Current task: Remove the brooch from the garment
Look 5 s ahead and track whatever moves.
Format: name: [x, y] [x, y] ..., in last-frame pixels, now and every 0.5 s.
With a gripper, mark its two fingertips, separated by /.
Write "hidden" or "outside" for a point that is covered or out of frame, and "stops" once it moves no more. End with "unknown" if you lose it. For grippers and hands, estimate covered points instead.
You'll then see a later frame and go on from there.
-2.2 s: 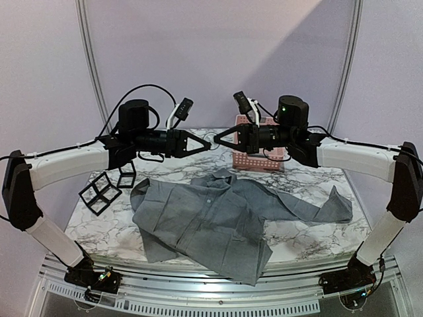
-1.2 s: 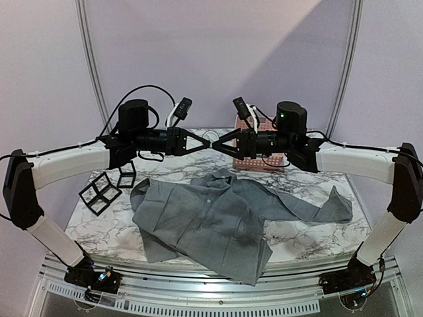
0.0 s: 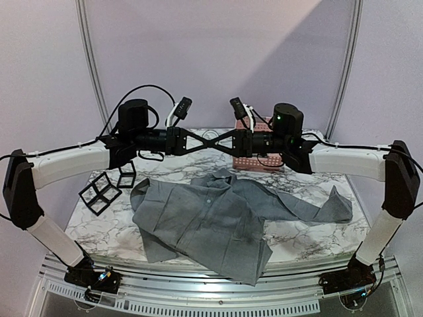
round blue brooch: [210, 139] [210, 138] [210, 138] [209, 139] [209, 140] [208, 142] [208, 143] [210, 144] [211, 146] [211, 147] [212, 149]
robot's left gripper: [209, 144]/[209, 144] [209, 144]/[209, 144] [209, 144]/[209, 144] [209, 145]/[209, 145] [208, 147]/[208, 147] [207, 148]/[208, 148] [208, 149]/[208, 149] [209, 150]/[209, 150] [210, 152]/[210, 152] stops
robot's right gripper: [209, 144]/[210, 143] [209, 143]/[210, 142] [209, 141]/[209, 141] [208, 141]/[208, 141] [207, 143]/[207, 144] [209, 144]/[209, 145] [211, 149]/[211, 152] [220, 142]/[219, 142] [216, 149]/[217, 148] [213, 150]/[214, 148] [212, 154]/[213, 152]

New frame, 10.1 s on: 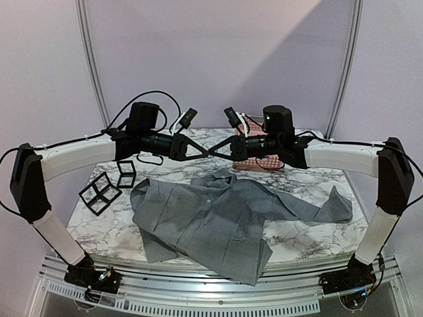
round blue brooch: [209, 150] [208, 149] [209, 149] [210, 150] [209, 150] [206, 147] [198, 138] hidden hidden hidden hidden
robot's left gripper: [208, 155]/[208, 155] [208, 154]/[208, 154] [208, 154]/[208, 154] [209, 154]/[209, 154] [208, 155]/[208, 155] [206, 155]/[206, 155] [176, 137]/[177, 137] [119, 171]/[120, 171] [92, 194]/[93, 194] [90, 201]/[91, 201] [89, 202]/[90, 202]
robot's right gripper: [211, 151]/[211, 151] [211, 151]/[211, 151] [211, 150]/[212, 150] [213, 151]/[214, 151] [216, 149]/[218, 150] [222, 142]/[227, 142] [257, 122]/[268, 124] [276, 130]/[288, 132] [281, 130]/[293, 132] [282, 131]/[293, 133] [282, 134]/[294, 136]

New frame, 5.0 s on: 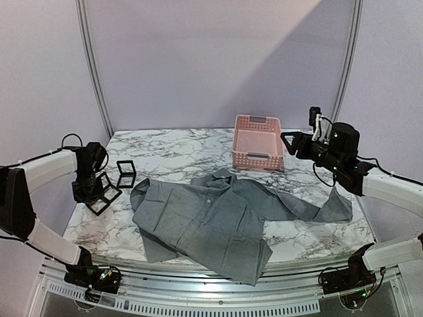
robot's left gripper: [89, 202]/[90, 202] [90, 205]/[92, 205] [90, 207]/[93, 207] [91, 206]/[94, 206] [94, 205]/[98, 204] [89, 198]/[104, 194] [92, 170]/[111, 162] [161, 137]/[177, 136] [180, 150]/[196, 151] [197, 169]/[212, 173] [211, 172]/[232, 174]
robot's right gripper: [282, 134]/[294, 136] [284, 135]/[296, 137] [285, 136]/[297, 138] [286, 137]/[297, 139] [287, 138]/[298, 140] [287, 139]/[299, 141] [278, 144]/[289, 144] [265, 153]/[277, 156] [275, 185]/[290, 187] [281, 194]/[285, 194] [290, 179]/[290, 179]

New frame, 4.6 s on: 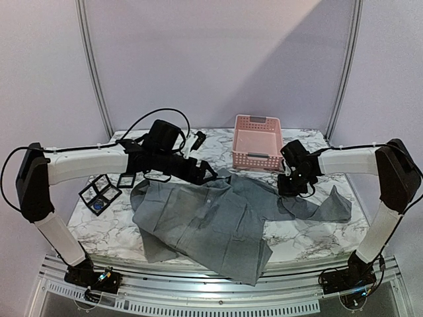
round green and orange brooch: hidden [235, 186] [242, 188] [234, 190] [234, 191] [233, 191] hidden hidden hidden [236, 194] [235, 194]
robot's left gripper: [199, 172]/[216, 177] [216, 174]/[237, 175] [216, 180]/[239, 183] [203, 198]/[225, 200] [201, 188]/[224, 188] [195, 185]/[217, 184] [192, 184]/[214, 182] [192, 185]/[214, 183] [192, 185]/[214, 182] [204, 184]/[223, 181] [212, 179]/[230, 178]
robot's right gripper: [283, 193]/[283, 193] [293, 176]/[293, 176] [302, 181]/[302, 181] [274, 161]/[288, 162] [234, 178]/[245, 175] [224, 189]/[233, 186] [228, 189]/[236, 185] [226, 193]/[235, 188] [225, 195]/[233, 191] [231, 192]/[240, 190] [238, 181]/[249, 180]

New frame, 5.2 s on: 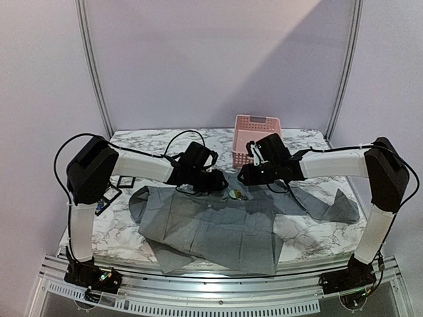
round green and orange brooch: [235, 194] [236, 190] [239, 188] hidden hidden hidden hidden [240, 177] [239, 174] [238, 170] [236, 169]
robot's left gripper: [217, 186]/[227, 185] [227, 174]/[228, 174] [229, 171]/[229, 171] [229, 170]/[229, 170] [228, 169]/[229, 169] [228, 169]/[228, 169] [223, 171]/[228, 169] [204, 165]/[219, 166] [212, 158]/[224, 160] [223, 166]/[231, 163] [228, 174]/[233, 167]
robot's right gripper: [239, 177]/[249, 177] [241, 181]/[251, 180] [232, 179]/[241, 178] [229, 180]/[238, 179] [232, 179]/[240, 177] [236, 177]/[240, 177] [237, 177]/[238, 177] [244, 179]/[244, 179] [240, 177]/[240, 177] [242, 173]/[242, 173] [238, 168]/[238, 168]

